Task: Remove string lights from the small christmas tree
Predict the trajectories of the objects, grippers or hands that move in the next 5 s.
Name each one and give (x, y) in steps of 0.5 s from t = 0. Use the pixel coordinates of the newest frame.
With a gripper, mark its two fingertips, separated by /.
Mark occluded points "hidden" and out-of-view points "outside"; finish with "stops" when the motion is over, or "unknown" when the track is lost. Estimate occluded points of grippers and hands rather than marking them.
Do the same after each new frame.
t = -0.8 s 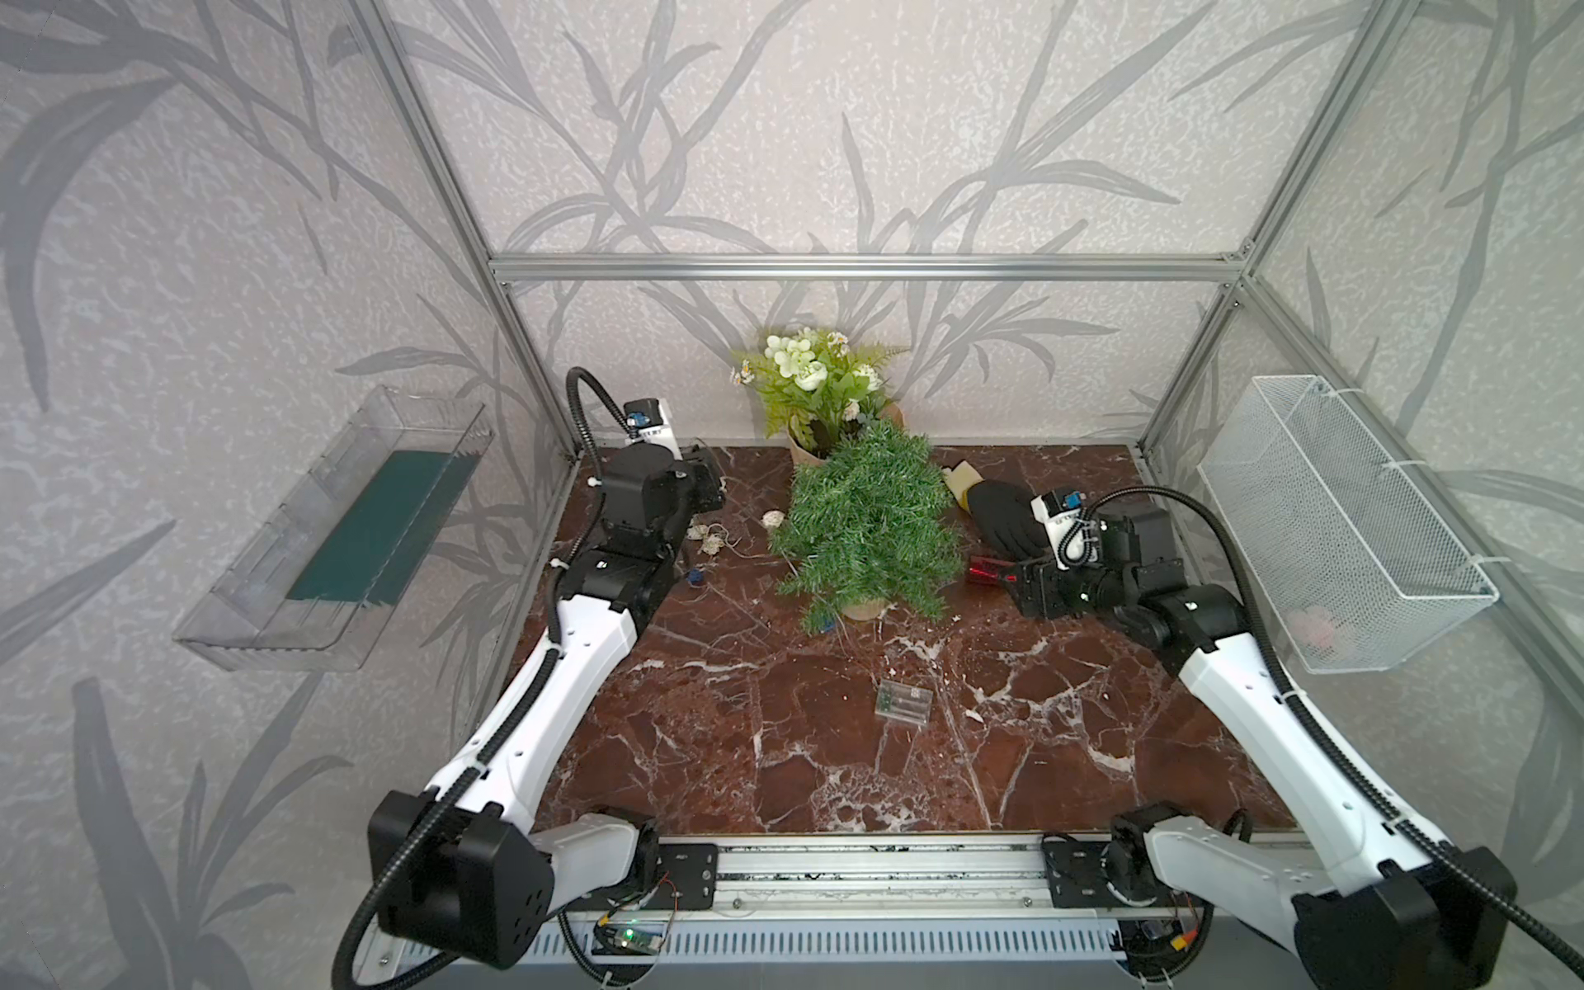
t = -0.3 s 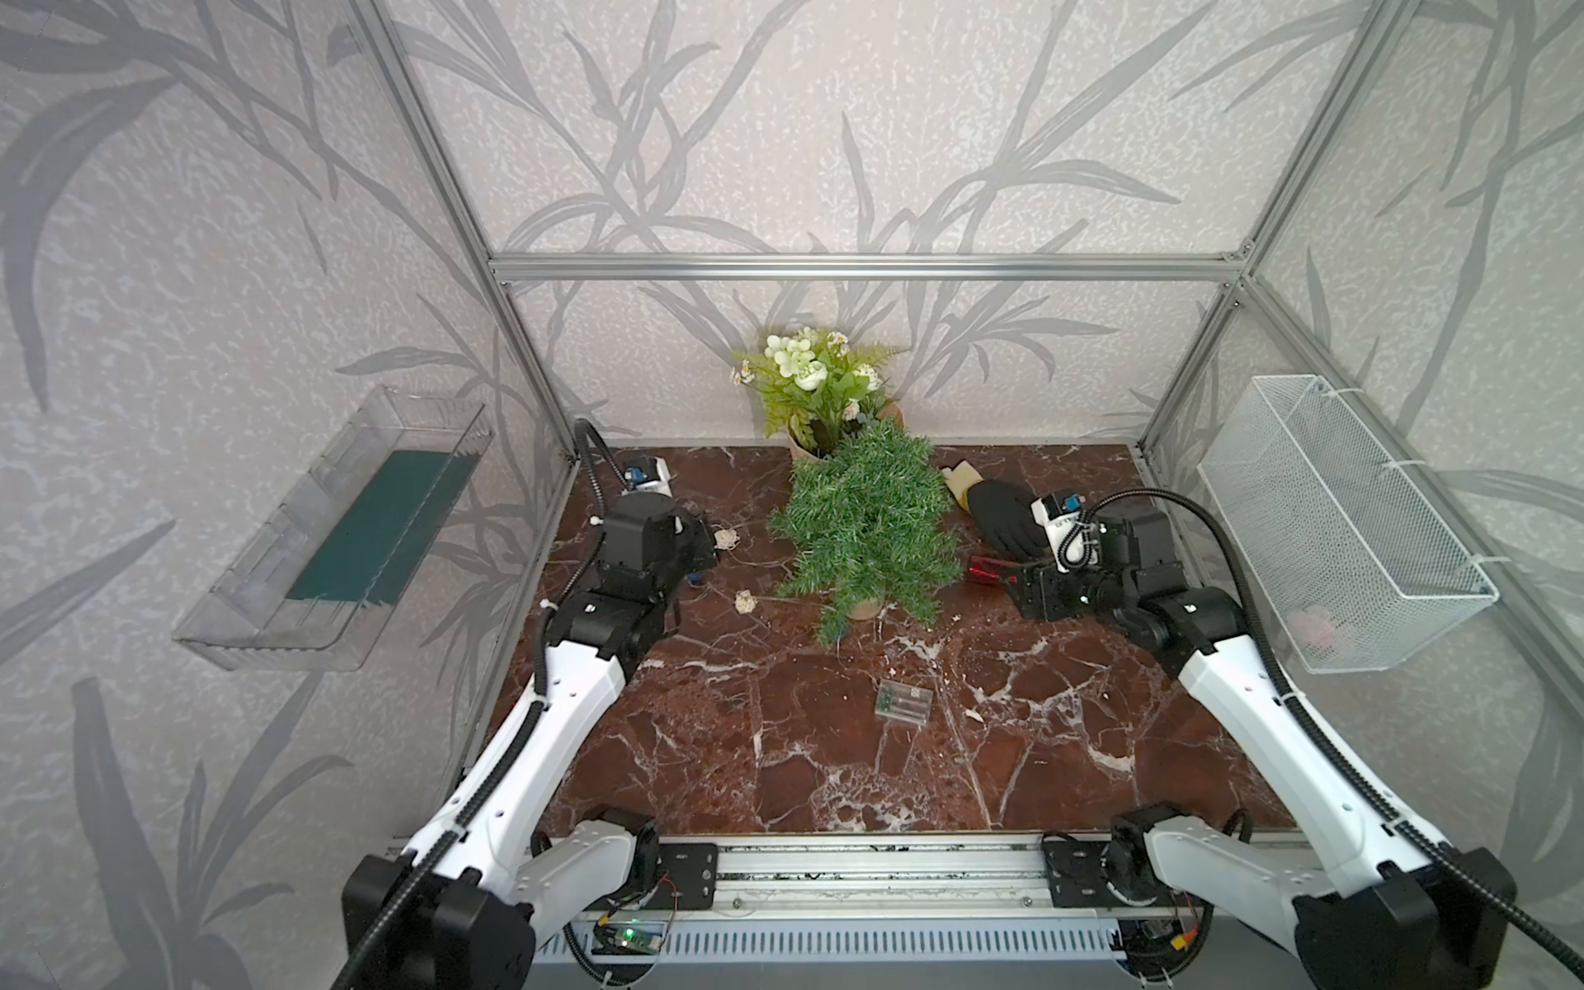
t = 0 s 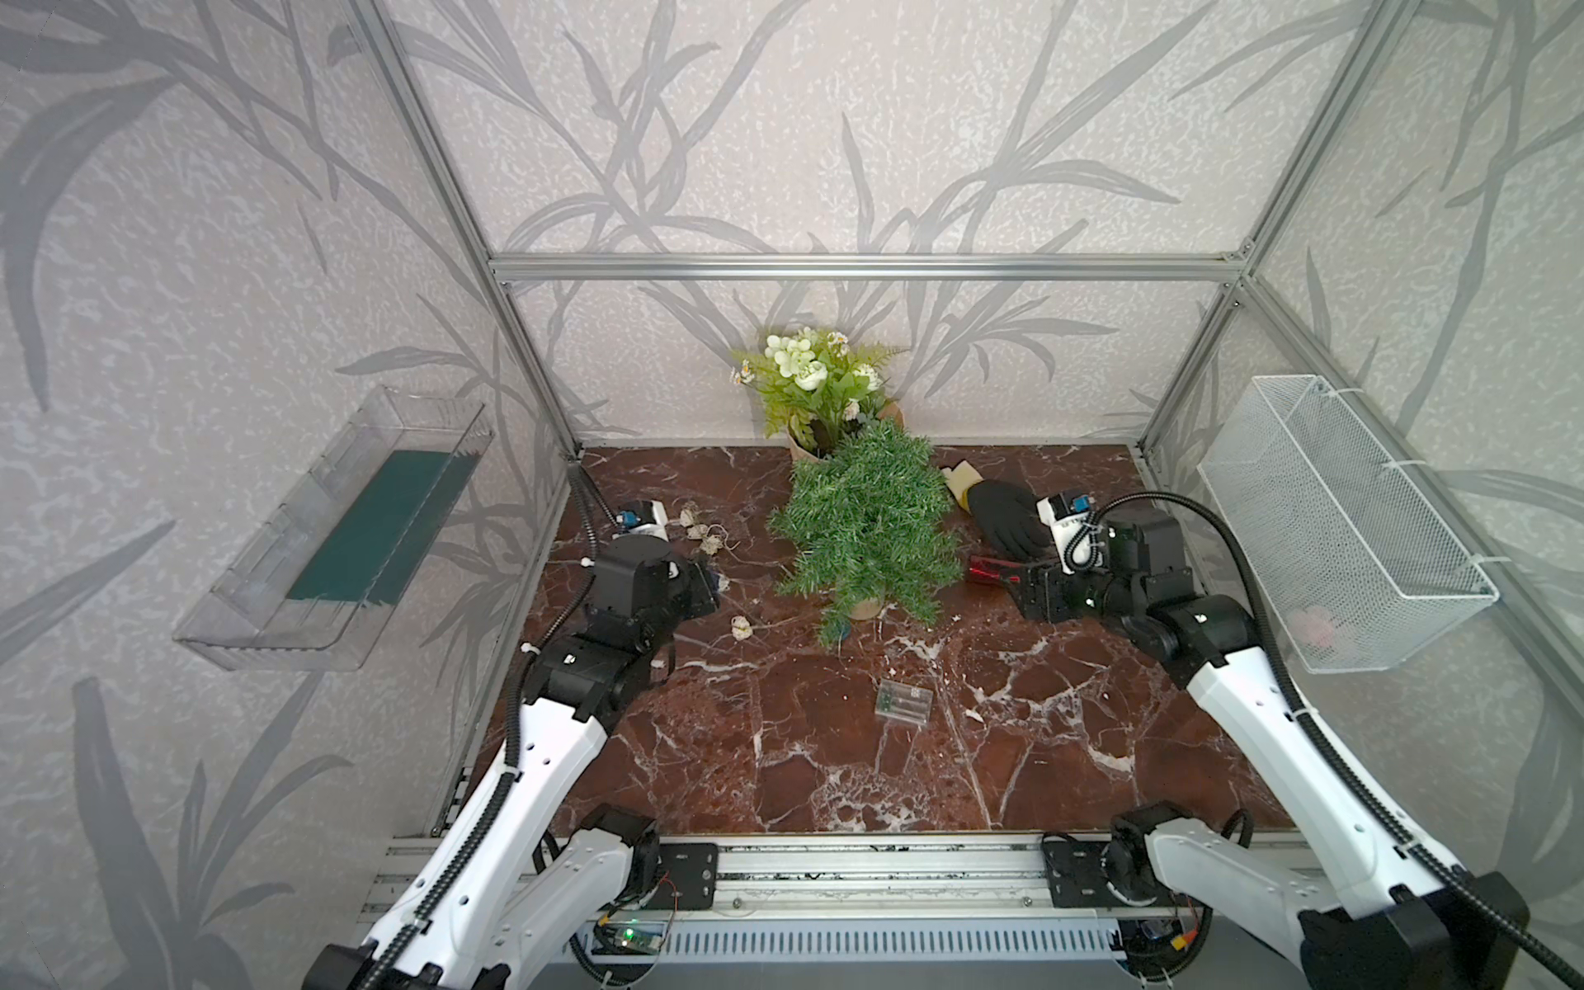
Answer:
left gripper: (723, 596)/(715, 574) (762, 648)/(758, 617) (793, 683)/(794, 651) (810, 687)/(815, 657) (810, 688)/(815, 658) (795, 678)/(799, 646) (819, 655)/(824, 627) (832, 657)/(837, 628) (834, 680)/(841, 650) (830, 721)/(846, 688) (802, 747)/(817, 715)
right gripper: (1007, 599)/(1012, 577) (998, 643)/(981, 612) (996, 665)/(972, 628) (999, 670)/(975, 633) (1002, 673)/(975, 634) (1002, 673)/(978, 634) (1004, 673)/(978, 634) (1005, 675)/(978, 636) (1005, 676)/(978, 638) stops

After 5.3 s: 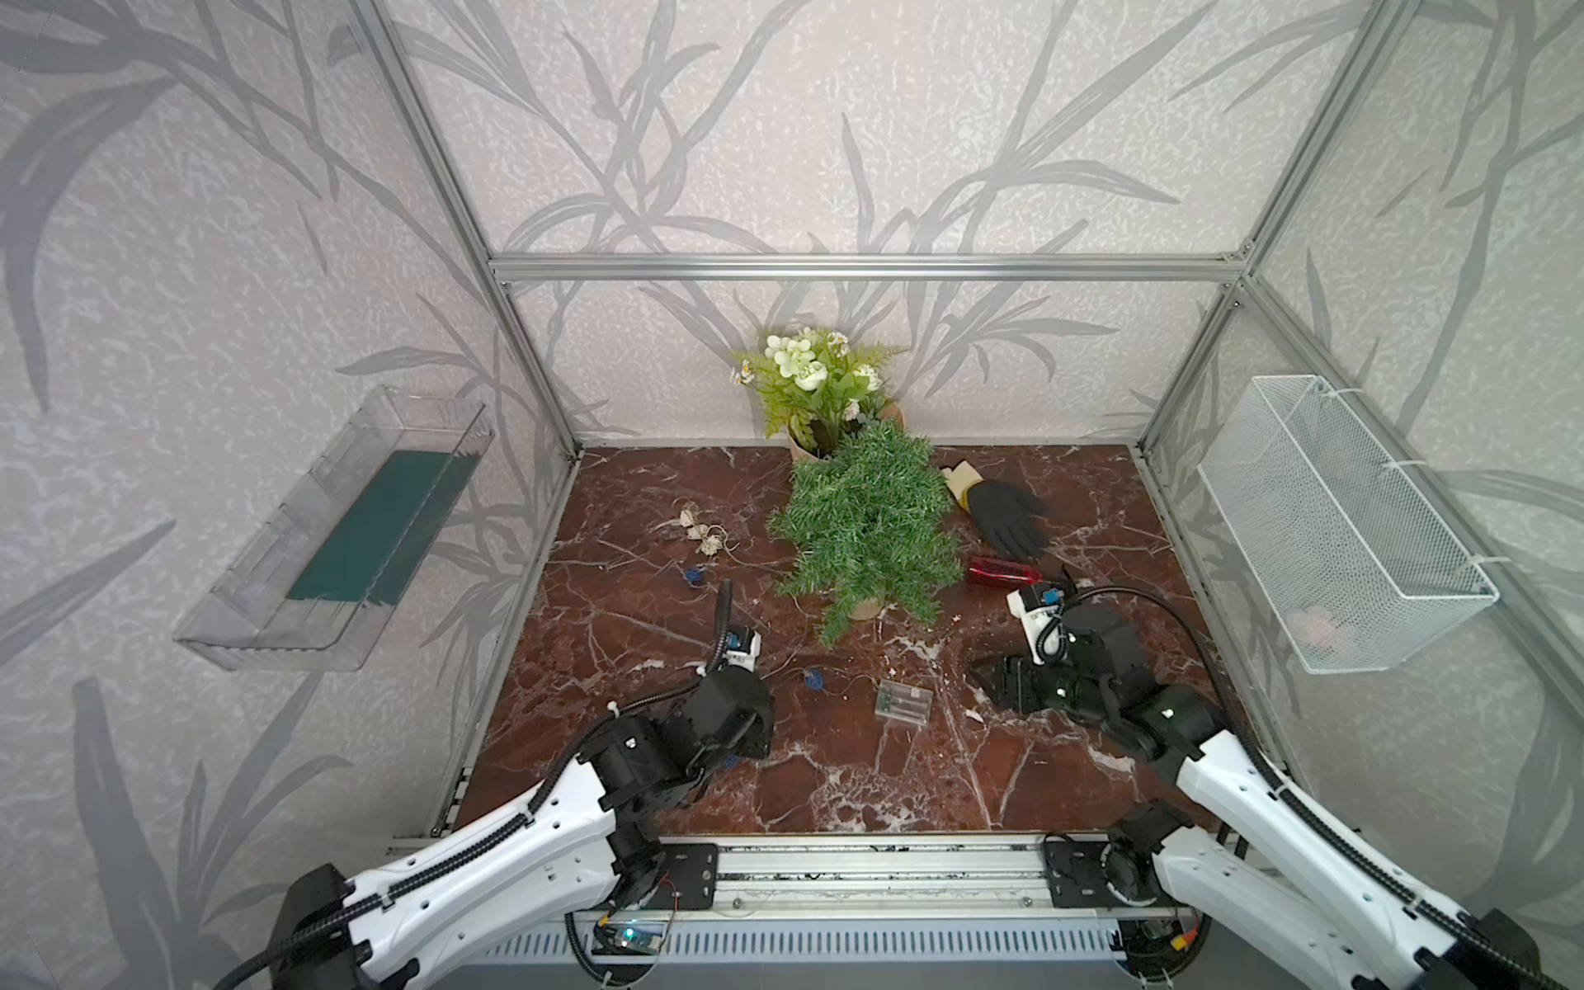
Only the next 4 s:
string lights with blue and white balls: (740, 619) (710, 614) (709, 590) (708, 567) stops
clear battery box: (903, 703) (841, 698) (794, 677) (747, 656) stops
left gripper: (765, 747)/(770, 718) (696, 666)/(688, 646) (693, 573)/(689, 552) (690, 480)/(690, 458) (728, 559)/(719, 531) (739, 586)/(731, 561) (723, 589)/(718, 564) (710, 603)/(705, 580) (704, 605)/(698, 583)
right gripper: (993, 703)/(968, 666) (978, 725)/(950, 691) (976, 707)/(955, 672) (975, 688)/(960, 653) (1005, 656)/(994, 624) (1031, 634)/(1027, 602) (1027, 631)/(1025, 601) (1023, 623)/(1020, 595) (1020, 619)/(1017, 592)

